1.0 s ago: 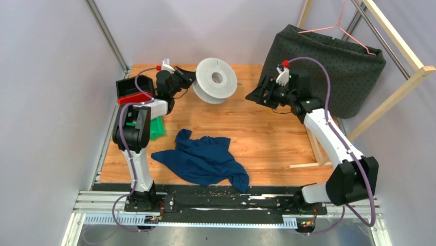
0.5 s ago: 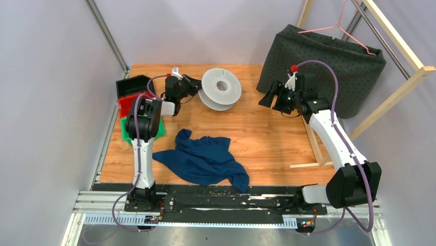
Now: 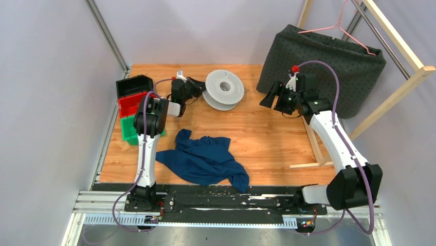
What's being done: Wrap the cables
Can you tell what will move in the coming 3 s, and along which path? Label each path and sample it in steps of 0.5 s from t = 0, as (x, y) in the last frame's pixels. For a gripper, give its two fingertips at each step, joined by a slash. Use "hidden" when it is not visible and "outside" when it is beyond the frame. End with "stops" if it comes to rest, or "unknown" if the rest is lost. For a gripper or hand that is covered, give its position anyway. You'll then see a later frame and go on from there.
white cable spool: (223, 90) (223, 91) (232, 92) stops
robot's left gripper: (210, 84)/(210, 83) (209, 87)/(211, 83) (200, 88)/(207, 81) (187, 77)/(197, 71) (163, 79)/(180, 77) (156, 104)/(173, 102) (156, 101)/(173, 99)
robot's right gripper: (261, 103)/(274, 107) (261, 103)/(274, 108) (261, 103)/(275, 108) (266, 98)/(281, 102) (277, 88)/(296, 89) (276, 85)/(294, 88) (274, 84)/(292, 88)

